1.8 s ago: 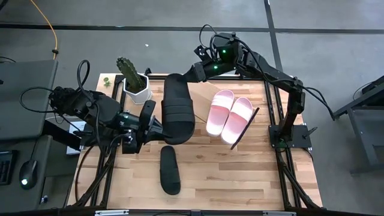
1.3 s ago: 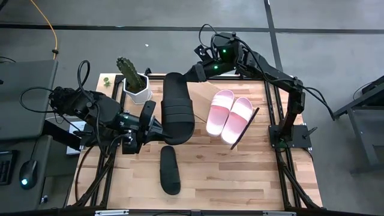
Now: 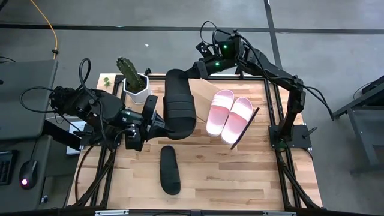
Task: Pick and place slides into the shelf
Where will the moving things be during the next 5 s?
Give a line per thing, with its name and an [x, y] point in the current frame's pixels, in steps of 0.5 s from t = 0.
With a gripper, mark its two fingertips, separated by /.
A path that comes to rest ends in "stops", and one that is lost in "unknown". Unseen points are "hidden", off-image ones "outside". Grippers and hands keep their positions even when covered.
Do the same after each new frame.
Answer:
black slide sandal: [179, 105] [180, 102] [181, 100] [183, 97] [186, 92] [188, 87] [199, 87] [212, 86] [226, 85] [232, 70] [232, 55]
robot's left gripper: [174, 131]/[173, 134] [175, 131]/[173, 135] [175, 128]/[173, 133] [176, 126]/[172, 137] [175, 127]/[172, 138] [175, 127]/[172, 138] [175, 128]/[171, 139] [175, 128]/[171, 139] [180, 131]/[176, 142] [185, 131]/[182, 142] [185, 129]/[182, 141]
robot's right gripper: [179, 77]/[180, 77] [181, 74]/[181, 74] [182, 71]/[182, 71] [184, 70]/[184, 70] [193, 60]/[193, 60] [198, 60]/[199, 60] [207, 61]/[208, 61] [227, 58]/[228, 58] [239, 56]/[240, 56] [254, 39]/[254, 39] [248, 29]/[248, 29]

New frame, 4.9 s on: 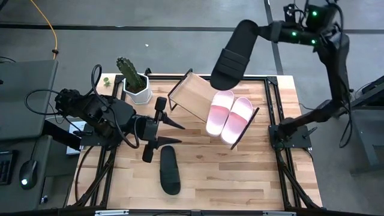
black slide sandal: [234, 55] [230, 53] [224, 60] [222, 68] [231, 67] [242, 70] [239, 74] [233, 77] [213, 86] [205, 91] [200, 94]
robot's right gripper: [251, 29]/[251, 29] [244, 24]/[244, 25] [239, 34]/[239, 34] [235, 40]/[235, 40] [245, 42]/[245, 42] [255, 43]/[255, 43] [278, 51]/[278, 51] [259, 56]/[259, 56] [237, 64]/[236, 64] [222, 72]/[223, 72] [222, 75]/[222, 76]

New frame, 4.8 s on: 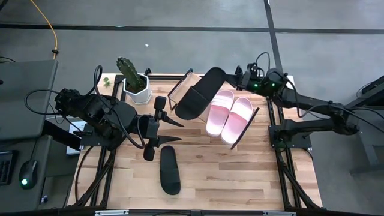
black slide sandal: [200, 94] [200, 95] [199, 96] [199, 97] [200, 99] [201, 100] stops
robot's right gripper: [222, 74]/[222, 75] [224, 71]/[224, 72] [217, 76]/[217, 76] [214, 80]/[214, 80] [216, 82]/[217, 82] [217, 80]/[217, 80] [217, 82]/[217, 83] [217, 83]/[217, 83] [214, 85]/[214, 85] [218, 86]/[219, 86] [219, 84]/[221, 85]

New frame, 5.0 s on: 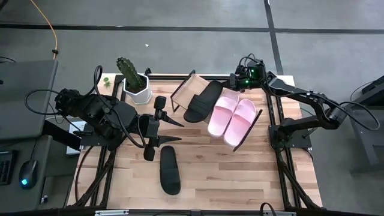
robot's left gripper: [184, 127]/[182, 138] [184, 127]/[182, 138] [184, 127]/[182, 138] [181, 129]/[179, 139] [177, 137]/[174, 147] [170, 143]/[168, 153] [158, 160]/[154, 170] [157, 174]/[153, 183] [162, 185]/[159, 194] [169, 176]/[167, 185] [168, 172]/[166, 179]
robot's right gripper: [219, 84]/[221, 85] [217, 79]/[219, 81] [222, 60]/[219, 62] [224, 79]/[219, 79] [248, 91]/[240, 87] [227, 106]/[223, 99] [211, 102]/[210, 96] [202, 105]/[201, 100] [203, 111]/[201, 106] [205, 118]/[202, 113] [205, 120]/[203, 115]

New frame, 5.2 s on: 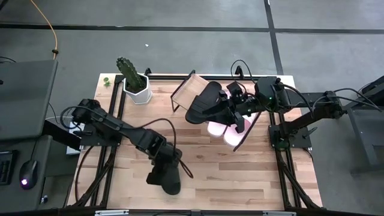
robot's left gripper: [167, 169]/[164, 176] [161, 170]/[159, 176] [162, 169]/[160, 175] [166, 168]/[164, 173] [168, 168]/[166, 174] [167, 172]/[165, 177] [168, 173]/[166, 178] [168, 173]/[166, 178] [168, 174]/[167, 177] [167, 175]/[167, 176] [166, 177]/[166, 177]
robot's right gripper: [205, 119]/[202, 114] [204, 114]/[202, 109] [202, 108]/[201, 103] stops

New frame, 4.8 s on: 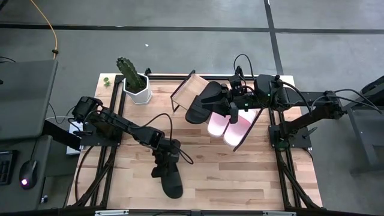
black slide sandal: [170, 174] [167, 176] [168, 172] [167, 160] [166, 143] [170, 132] [171, 131] [171, 132] [170, 133] [170, 134] [169, 141]
robot's left gripper: [167, 176]/[167, 176] [164, 178]/[164, 178] [165, 175]/[165, 175] [163, 164]/[163, 164] [158, 147]/[158, 147] [165, 137]/[165, 137] [164, 136]/[164, 136] [164, 137]/[164, 137] [163, 139]/[163, 139] [163, 139]/[163, 139] [161, 144]/[161, 144]
robot's right gripper: [202, 106]/[201, 101] [202, 107]/[201, 102] [202, 107]/[201, 102] [202, 107]/[201, 102] [202, 106]/[201, 103] [201, 101]/[202, 99] [199, 98]/[200, 96] [189, 110]/[191, 109] [184, 110]/[186, 109] [184, 110]/[186, 109] [182, 117]/[185, 116]

